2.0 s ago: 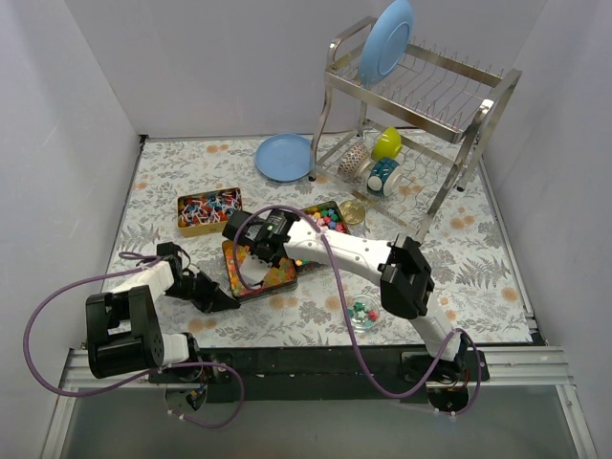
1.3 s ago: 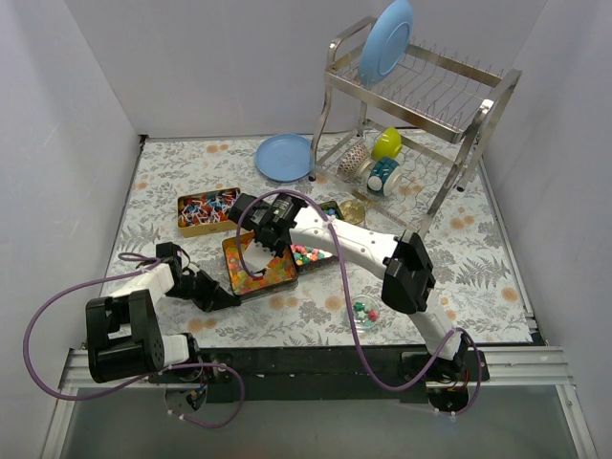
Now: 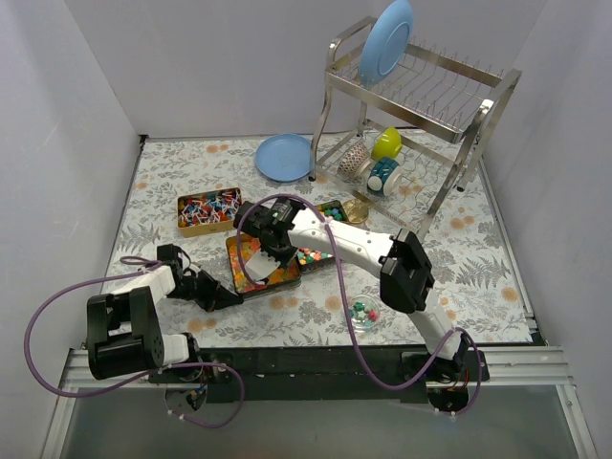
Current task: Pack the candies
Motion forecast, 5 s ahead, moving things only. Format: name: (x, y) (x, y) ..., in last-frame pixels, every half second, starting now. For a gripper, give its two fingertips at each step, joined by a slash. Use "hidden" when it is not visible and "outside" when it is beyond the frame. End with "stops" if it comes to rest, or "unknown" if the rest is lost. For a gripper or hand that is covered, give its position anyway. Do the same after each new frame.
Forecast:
tin of orange gummy candies: (263, 263) (263, 263) (262, 263) (264, 269) (266, 275) stops
metal scoop: (267, 265) (260, 268) (258, 269) (267, 271) (276, 273) (277, 274) (282, 264) (311, 252) (367, 261) (386, 286) (386, 295)
robot's left gripper: (242, 301)/(242, 299) (243, 302)/(243, 301) (243, 302)/(243, 301) (239, 300)/(240, 296) (227, 264)/(233, 255) (218, 229)/(226, 222) (216, 221)/(225, 214) (217, 220)/(225, 212) stops
robot's right gripper: (296, 239)/(293, 238) (289, 253)/(286, 251) (279, 264)/(277, 261) (288, 273)/(287, 271) (293, 282)/(292, 280) (293, 277)/(291, 275) (299, 265)/(299, 263) (328, 250)/(328, 247) (397, 265)/(397, 262) (412, 278)/(411, 274) (412, 280)/(410, 277)

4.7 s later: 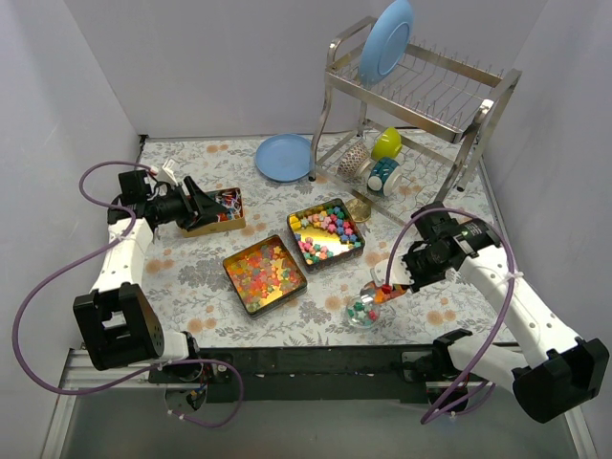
tin of orange gummy candies: (265, 275) (265, 275) (265, 275) (265, 275) (265, 275) (265, 275) (237, 274) (216, 272) (206, 271) (196, 271) (195, 271)
metal scoop: (389, 290) (383, 300) (379, 295) (375, 285) (361, 257) (345, 245) (340, 237) (341, 230) (345, 224) (349, 217) (351, 216)
robot's left gripper: (218, 217)/(226, 208) (217, 218)/(226, 209) (221, 222)/(230, 213) (254, 241)/(258, 239) (244, 250)/(245, 250) (227, 260)/(228, 260) (214, 264)/(215, 264) (166, 265)/(167, 265) (151, 200)/(159, 201) (214, 197)/(228, 203) (223, 219)/(236, 221)
robot's right gripper: (415, 278)/(413, 275) (411, 282)/(409, 279) (411, 273)/(409, 270) (410, 263)/(408, 259) (395, 246)/(394, 243) (375, 234)/(375, 230) (366, 226)/(366, 223) (366, 223)/(365, 220) (369, 220)/(369, 216) (377, 214)/(378, 211) (381, 215)/(381, 211)

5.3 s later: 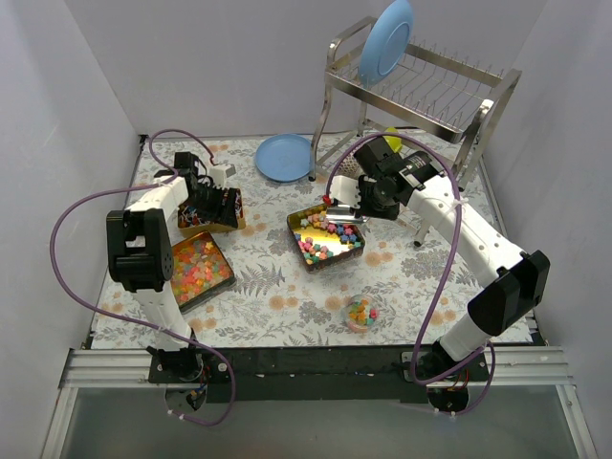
tin of lollipops: (210, 211) (212, 212) (227, 215) (237, 228) (247, 245) (260, 261) stops
metal scoop: (351, 216) (351, 217) (351, 217) (354, 219) (356, 220) (358, 222) (333, 224) (301, 227) (300, 230) (303, 234) (294, 238)
robot's left gripper: (224, 222)/(237, 226) (232, 222)/(237, 225) (254, 223)/(257, 225) (272, 221)/(275, 221) (285, 248)/(288, 249) (291, 258)/(300, 262) (274, 225)/(283, 225) (282, 227)/(287, 225) (277, 231)/(284, 227) (217, 216)/(223, 212) (218, 263)/(219, 262)
robot's right gripper: (381, 215)/(381, 212) (380, 216)/(380, 212) (380, 216)/(380, 213) (381, 218)/(381, 215) (388, 221)/(388, 218) (389, 222)/(389, 218) (370, 223)/(370, 220) (328, 223)/(328, 220) (318, 223)/(318, 219) (319, 217)/(318, 214) (314, 214)/(311, 211)

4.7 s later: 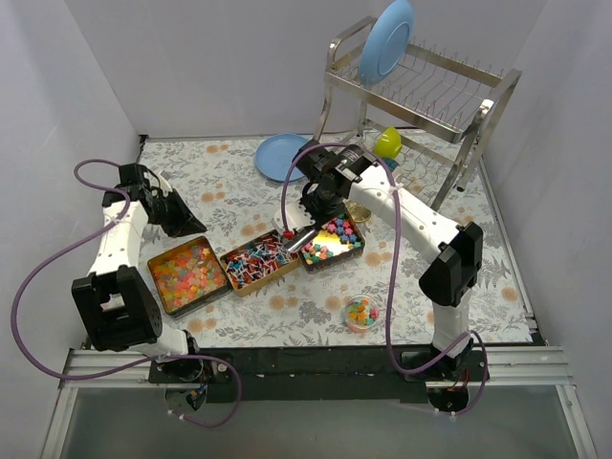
metal scoop: (305, 236) (284, 240) (269, 250) (265, 257) (260, 263) (256, 266) (254, 267) (256, 265) (287, 254) (319, 243) (359, 277)
robot's left gripper: (206, 229)/(207, 228) (222, 272)/(223, 271) (227, 273)/(228, 271) (222, 280)/(223, 279) (223, 283)/(224, 282) (225, 284)/(226, 283) (227, 290)/(228, 288) (223, 275)/(223, 274) (223, 260)/(224, 259) (220, 241)/(220, 240) (218, 232)/(218, 231)
robot's right gripper: (323, 218)/(321, 216) (306, 212)/(303, 210) (298, 218)/(295, 216) (299, 224)/(296, 223) (296, 240)/(294, 238) (285, 249)/(283, 247) (282, 262)/(281, 259) (283, 259)/(282, 257) (288, 247)/(287, 245) (342, 236)/(341, 233) (394, 270)/(393, 267)

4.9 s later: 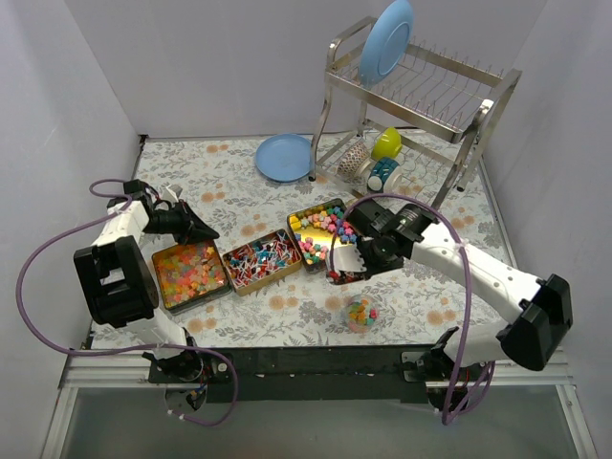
metal scoop: (357, 274) (365, 286) (374, 297) (373, 302) (372, 303) (373, 304) (387, 278) (415, 253) (451, 240) (465, 238) (465, 240)
robot's left gripper: (219, 235)/(219, 234) (216, 230)/(216, 229) (215, 228)/(215, 228) (215, 228)/(216, 228) (216, 229)/(217, 228) (218, 232)/(218, 231) (218, 232)/(218, 231) (216, 226)/(216, 225) (211, 195)/(211, 195) (232, 210)/(233, 209) (272, 226)/(272, 226)
robot's right gripper: (385, 264)/(384, 261) (408, 277)/(407, 274) (413, 278)/(411, 275) (417, 279)/(415, 276) (417, 275)/(415, 272) (420, 274)/(418, 271) (432, 270)/(430, 267) (447, 265)/(449, 262) (475, 269)/(479, 268) (469, 261)/(471, 261) (465, 263)/(471, 263)

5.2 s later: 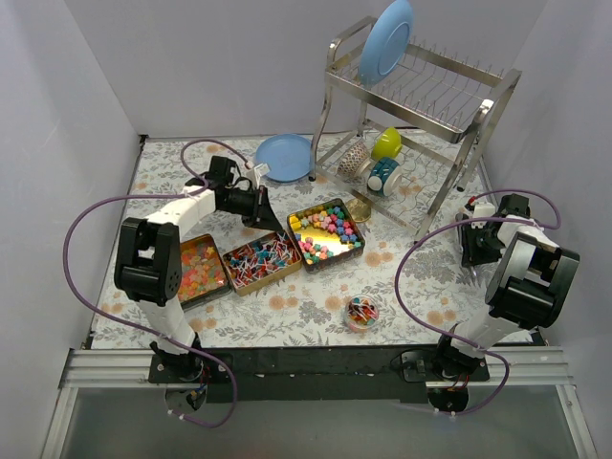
tin of orange gummy candies: (190, 273) (190, 273) (178, 277) (165, 281) (142, 286) stops
tin of lollipops: (262, 262) (262, 262) (248, 266) (233, 270) (210, 274) stops
tin of multicoloured star candies: (325, 234) (325, 234) (311, 238) (297, 242) (274, 246) stops
robot's left gripper: (282, 230)/(283, 229) (306, 237)/(307, 237) (303, 244)/(304, 244) (277, 246)/(278, 246) (257, 251)/(258, 251) (256, 198)/(257, 198) (244, 198)/(245, 198) (245, 201)/(246, 200) (244, 204)/(245, 204) (243, 207)/(244, 207) (243, 210)/(245, 210)
robot's right gripper: (464, 263)/(475, 263) (469, 249)/(492, 248) (453, 255)/(486, 255) (438, 252)/(468, 246) (389, 244)/(401, 228) (350, 213)/(350, 213) (354, 206)/(354, 206) (353, 210)/(353, 210) (340, 229)/(340, 229) (343, 232)/(343, 232) (361, 208)/(361, 208)

